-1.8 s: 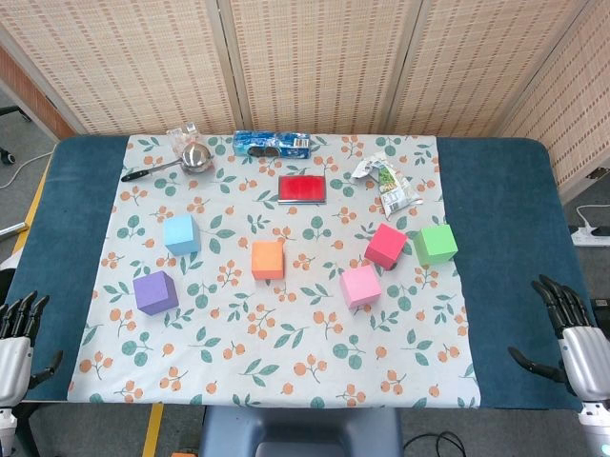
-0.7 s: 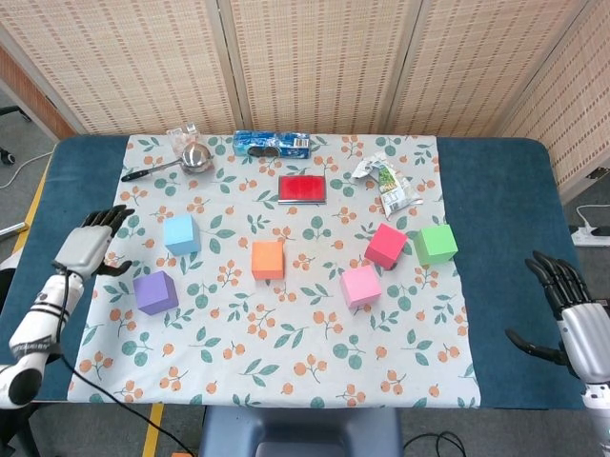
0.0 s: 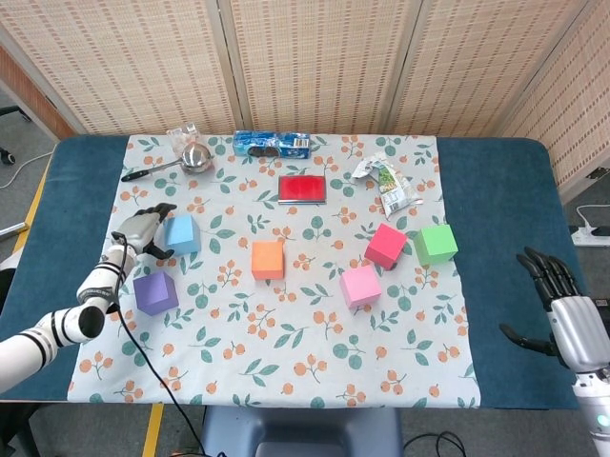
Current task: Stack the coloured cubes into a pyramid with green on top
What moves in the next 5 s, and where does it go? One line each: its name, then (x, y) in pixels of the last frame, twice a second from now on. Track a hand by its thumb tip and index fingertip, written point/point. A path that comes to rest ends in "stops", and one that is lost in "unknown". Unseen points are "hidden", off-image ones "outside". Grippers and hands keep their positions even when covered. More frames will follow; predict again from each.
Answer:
light blue cube: (182, 234) (182, 234) (193, 241) (215, 253) (231, 258) (235, 260) stops
left robot hand: (173, 252)/(176, 207) (176, 248)/(178, 211) (187, 255)/(191, 220) (208, 267)/(216, 231) (225, 272)/(234, 237) (231, 274)/(239, 239) (234, 273)/(242, 238) stops
right robot hand: (500, 325)/(517, 255) (500, 325)/(518, 256) (498, 328)/(514, 258) (497, 333)/(513, 264) (501, 337)/(519, 267) (505, 336)/(523, 267) (507, 335)/(527, 267) (509, 334)/(529, 266) (511, 335)/(532, 266) stops

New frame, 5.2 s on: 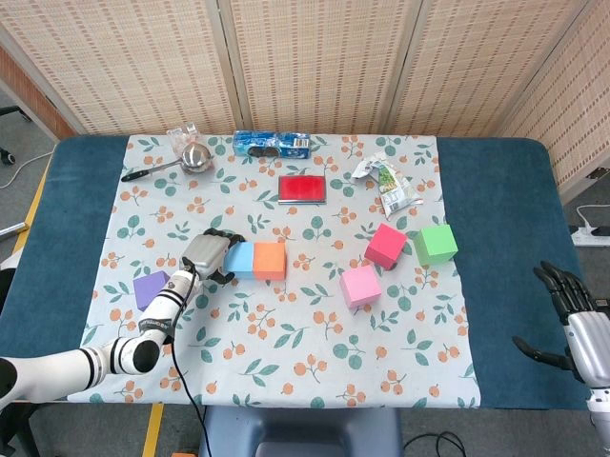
left robot hand: (234, 274)/(244, 239) (237, 276)/(248, 241) (237, 276)/(247, 241) (238, 276)/(247, 241) (239, 277)/(248, 242) (239, 277)/(250, 242) (239, 279)/(250, 241) (239, 278)/(254, 234) (241, 262)/(254, 216) (244, 261)/(259, 216) (248, 260)/(262, 221)

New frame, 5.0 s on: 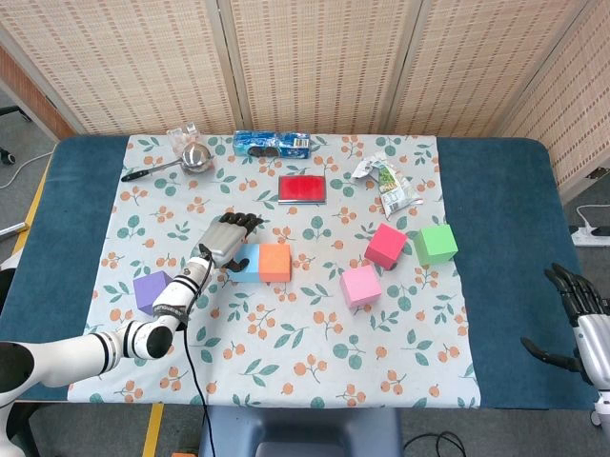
light pink cube: (360, 287) (360, 287) (360, 287) (360, 287) (360, 287) (360, 287) (357, 285) (341, 275) (317, 264) (311, 260) (306, 262)
left robot hand: (248, 260)/(262, 221) (248, 264)/(264, 219) (198, 276)/(210, 226) (164, 297)/(171, 244) (150, 312)/(154, 259) (147, 317)/(150, 264) (146, 321)/(148, 267) (146, 322)/(148, 268) (148, 325)/(150, 269) (147, 327)/(149, 271) (145, 329)/(147, 274)
right robot hand: (521, 338)/(544, 270) (522, 337)/(547, 269) (502, 332)/(515, 262) (446, 321)/(434, 257) (388, 306)/(360, 257) (372, 299)/(345, 260) (368, 299)/(346, 263) (351, 289)/(334, 252) (326, 278)/(311, 241) (317, 274)/(304, 237) (314, 277)/(300, 240)

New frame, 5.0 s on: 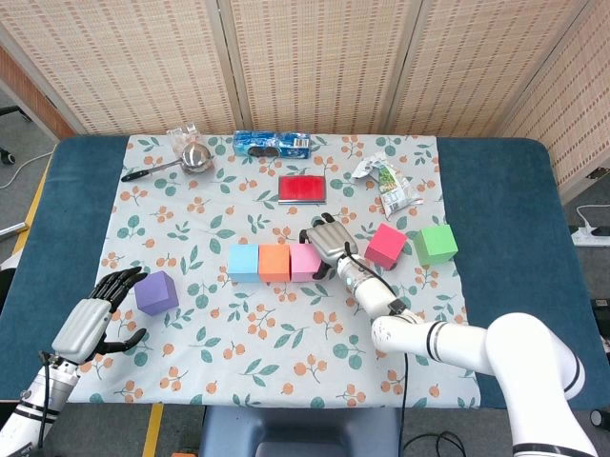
right robot hand: (314, 277)/(300, 240) (312, 277)/(299, 241) (310, 277)/(297, 241) (311, 277)/(298, 241) (309, 278)/(297, 242) (307, 277)/(294, 241) (306, 278)/(290, 236) (307, 280)/(287, 225) (317, 274)/(297, 218) (324, 264)/(306, 209) (315, 267)/(295, 213)

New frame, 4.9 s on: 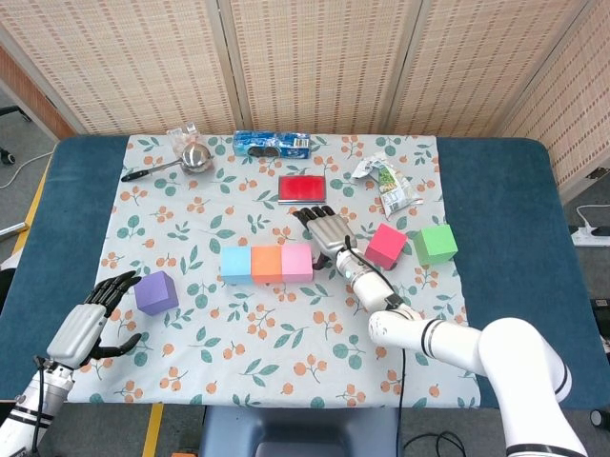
purple cube: (155, 292) (155, 292) (155, 292) (155, 292) (157, 291) (170, 280) (212, 263) (236, 254) (243, 253) stops
left robot hand: (140, 334)/(141, 278) (143, 328)/(147, 273) (153, 317)/(159, 265) (156, 311)/(160, 261) (157, 306)/(160, 262) (169, 295)/(174, 257) (209, 278)/(222, 240) (233, 268)/(249, 231) (242, 267)/(256, 231) stops
right robot hand: (314, 267)/(294, 213) (322, 267)/(302, 212) (390, 266)/(377, 201) (452, 287)/(454, 216) (473, 297)/(479, 225) (469, 297)/(475, 226) (472, 298)/(479, 226) (474, 297)/(483, 226) (477, 298)/(486, 227) stops

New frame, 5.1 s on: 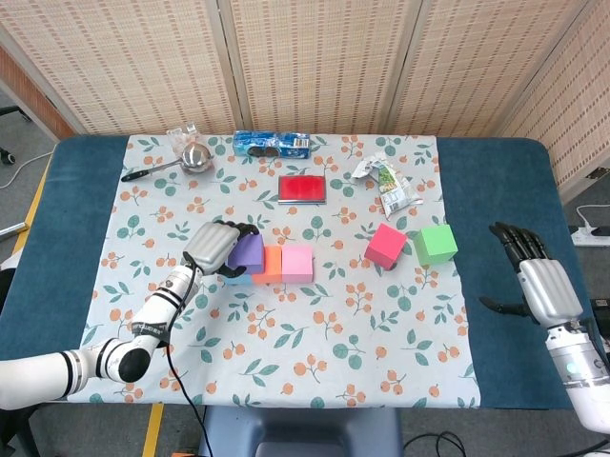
left robot hand: (245, 268)/(257, 232) (245, 268)/(258, 231) (246, 268)/(260, 231) (245, 268)/(261, 230) (247, 268)/(263, 228) (248, 268)/(263, 228) (249, 268)/(263, 228) (248, 271)/(265, 226) (234, 272)/(251, 221) (206, 271)/(216, 217) (172, 298)/(179, 243)
right robot hand: (480, 299)/(490, 227) (481, 298)/(491, 227) (481, 298)/(491, 226) (482, 298)/(493, 226) (483, 298)/(495, 226) (484, 298)/(496, 226) (485, 298)/(496, 227) (486, 298)/(497, 227) (481, 297)/(489, 226) (470, 295)/(470, 224) (421, 279)/(418, 216)

